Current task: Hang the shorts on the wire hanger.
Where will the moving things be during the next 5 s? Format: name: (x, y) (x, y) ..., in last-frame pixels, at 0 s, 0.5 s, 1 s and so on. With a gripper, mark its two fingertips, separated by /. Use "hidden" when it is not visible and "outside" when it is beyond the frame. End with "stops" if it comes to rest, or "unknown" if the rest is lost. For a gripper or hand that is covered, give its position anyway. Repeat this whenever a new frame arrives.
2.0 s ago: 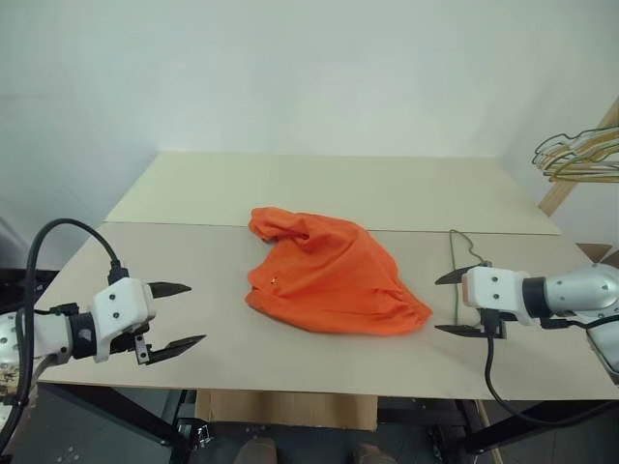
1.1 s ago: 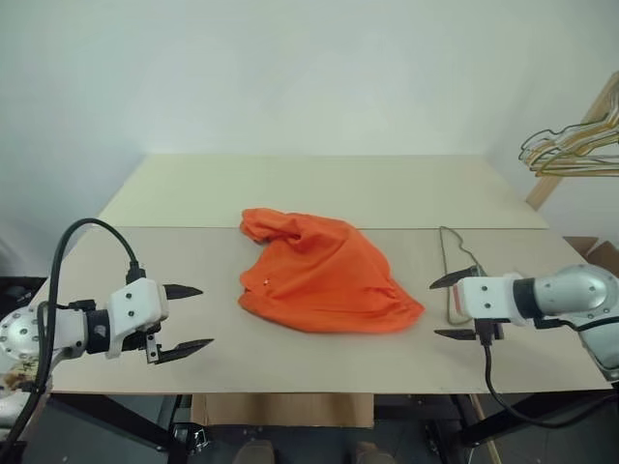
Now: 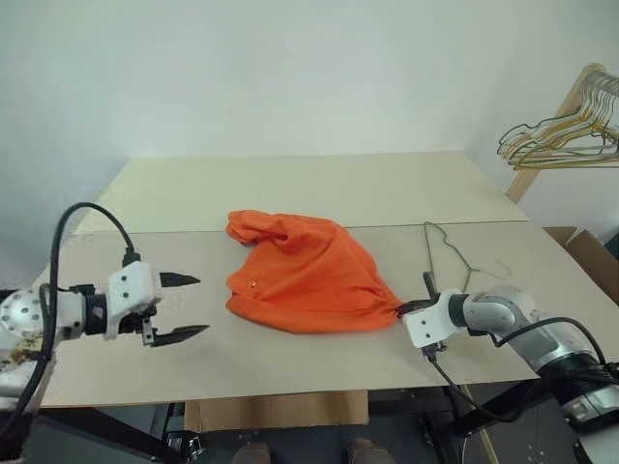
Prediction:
orange shorts: (309, 275) (304, 275) (302, 274) (294, 280) (287, 237) (298, 104) (291, 117) (286, 207) (280, 296) (279, 311) (275, 312)
green wire hanger: (450, 270) (445, 268) (442, 266) (440, 266) (442, 265) (451, 264) (445, 263) (439, 264) (433, 264) stops
left gripper: (201, 280)/(210, 326) (242, 288)/(234, 331) (245, 295)/(238, 321) (225, 315)/(224, 320) (203, 251)/(203, 255) (197, 44)/(199, 47) outside outside (206, 373)/(206, 378) (201, 361)/(187, 409) (192, 299)/(187, 352)
right gripper: (395, 309)/(397, 314) (389, 308)/(392, 313) (389, 308)/(391, 312) (387, 317)/(389, 322) (396, 254)/(397, 259) (426, 54)/(425, 58) (428, 77)/(427, 81) (408, 201)/(408, 206) (388, 326)/(390, 332) (399, 344)/(410, 372) (401, 277)/(404, 306)

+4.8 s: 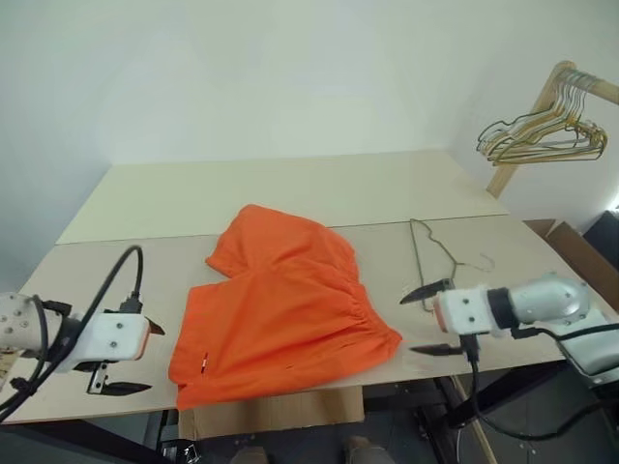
orange shorts: (277, 312) (274, 312) (265, 315) (263, 317) (261, 319) (266, 317) (268, 316) stops
green wire hanger: (435, 265) (432, 262) (424, 257) (416, 258) (409, 259) (348, 186) (306, 167) (293, 173) (287, 168) (277, 157) (280, 150)
left gripper: (165, 334)/(152, 387) (233, 246)/(241, 300) (265, 265)/(271, 318) (268, 271)/(273, 324) (271, 276)/(275, 330) (276, 224)/(295, 238) (276, 191)/(299, 189) (276, 179)/(287, 177) (271, 170)/(275, 170) (260, 160)/(263, 163) (259, 153)/(263, 156)
right gripper: (399, 303)/(408, 349) (402, 239)/(399, 243) (402, 259)/(395, 265) (398, 265)/(391, 270) (395, 270)/(389, 274) (354, 231)/(351, 234) (325, 224)/(322, 227) (316, 231)/(313, 234) (333, 240)/(325, 252) (362, 258)/(352, 279) (337, 250)/(338, 266)

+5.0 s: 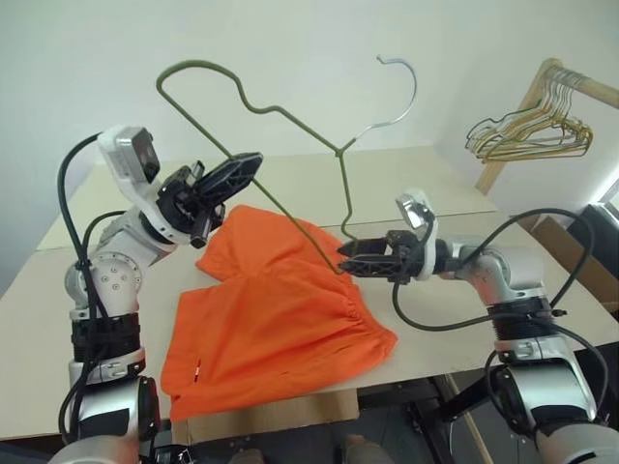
orange shorts: (272, 315) (270, 316) (270, 316) (270, 316) (261, 319) (257, 320) (254, 319) (256, 317) (264, 313) (270, 307) (273, 301)
green wire hanger: (280, 150) (290, 157) (336, 183) (382, 209) (424, 308) (422, 323) (411, 321) (396, 319) (381, 311) (371, 291) (363, 275)
left gripper: (259, 153)/(263, 156) (269, 157)/(272, 160) (269, 207)/(275, 225) (270, 257)/(279, 291) (270, 284)/(266, 327) (268, 293)/(262, 337) (264, 298)/(258, 344) (261, 302)/(255, 348) (257, 305)/(252, 350) stops
right gripper: (337, 250)/(338, 266) (330, 262)/(330, 270) (362, 275)/(362, 281) (394, 288)/(394, 292) (453, 378)/(453, 382) (460, 392)/(460, 396) (454, 389)/(455, 393) (440, 381)/(440, 385) (424, 370)/(424, 374) (405, 344)/(406, 347) (389, 320)/(390, 323)

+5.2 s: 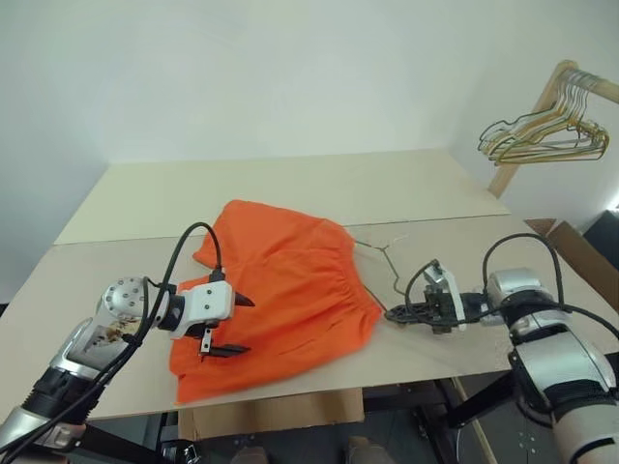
orange shorts: (273, 300) (268, 298) (265, 295) (261, 289) (256, 282) (244, 294) (243, 298) (241, 300) (239, 302) (236, 304) (235, 298)
green wire hanger: (361, 272) (352, 264) (346, 261) (338, 248) (328, 234) (309, 252) (303, 258) (300, 259) (298, 259) (292, 261) (292, 241)
left gripper: (255, 305)/(251, 349) (254, 309)/(250, 352) (253, 310)/(249, 354) (255, 279)/(255, 324) (258, 228)/(265, 274) (235, 168)/(240, 211) (252, 212)/(245, 249) (251, 222)/(245, 248) (250, 233)/(246, 247) (243, 242)/(241, 245) (242, 228)/(240, 231)
right gripper: (384, 313)/(385, 317) (378, 308)/(379, 311) (369, 302)/(370, 305) (363, 290)/(364, 293) (358, 280)/(358, 283) (347, 292)/(347, 296) (342, 292)/(342, 296) (342, 289)/(342, 293) (342, 286)/(342, 291) (343, 278)/(340, 295) (336, 279)/(333, 293)

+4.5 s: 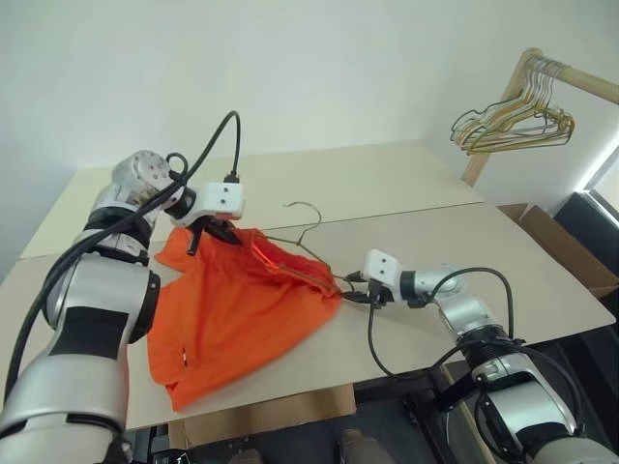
orange shorts: (236, 304) (235, 298) (234, 292) (235, 288) (242, 288) (263, 289) (273, 285) (291, 274) (307, 263) (320, 268) (323, 270)
green wire hanger: (292, 261) (292, 241) (293, 221) (293, 208) (292, 205) (285, 222) (281, 228) (285, 219) (291, 203) (304, 208) (306, 209)
left gripper: (243, 242)/(241, 245) (242, 228)/(240, 231) (241, 214)/(239, 217) (240, 205)/(238, 208) (238, 203)/(236, 206) (233, 211)/(231, 213) (227, 211)/(225, 213) (230, 207)/(228, 210) (235, 201)/(233, 205) (251, 207)/(249, 211) (251, 208)/(250, 212)
right gripper: (343, 278)/(340, 295) (336, 279)/(333, 293) (328, 280)/(326, 290) (325, 279)/(325, 282) (338, 276)/(338, 278) (360, 266)/(360, 270) (366, 256)/(366, 259) (373, 230)/(373, 233) (369, 210)/(369, 214) (359, 203)/(359, 207) (363, 197)/(363, 215)

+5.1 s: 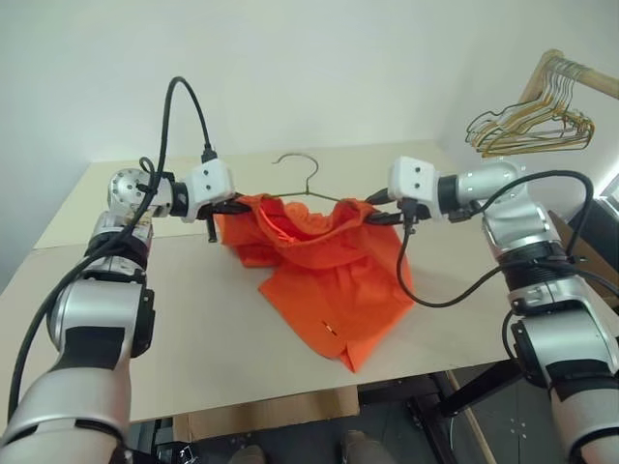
orange shorts: (323, 270) (327, 273) (334, 273) (348, 260) (363, 246) (405, 246) (451, 239) (492, 221) (514, 207) (513, 213) (510, 220)
green wire hanger: (306, 208) (311, 210) (323, 208) (360, 188) (397, 169) (474, 173) (540, 165) (591, 145) (613, 142) (615, 156) (613, 163)
left gripper: (252, 207)/(251, 211) (257, 209)/(256, 213) (257, 202)/(259, 210) (238, 160)/(254, 182) (220, 117)/(249, 154) (239, 93)/(267, 134) (247, 100)/(272, 142) (247, 121)/(271, 161) (247, 124)/(271, 164) (248, 129)/(273, 170) (248, 132)/(273, 172)
right gripper: (365, 201)/(364, 219) (364, 209)/(362, 221) (369, 214)/(366, 221) (396, 208)/(395, 214) (423, 203)/(423, 207) (474, 206)/(474, 209) (517, 194)/(517, 198) (552, 171)/(552, 175) (585, 159)/(585, 163) (592, 166)/(592, 169) (592, 169)/(590, 176)

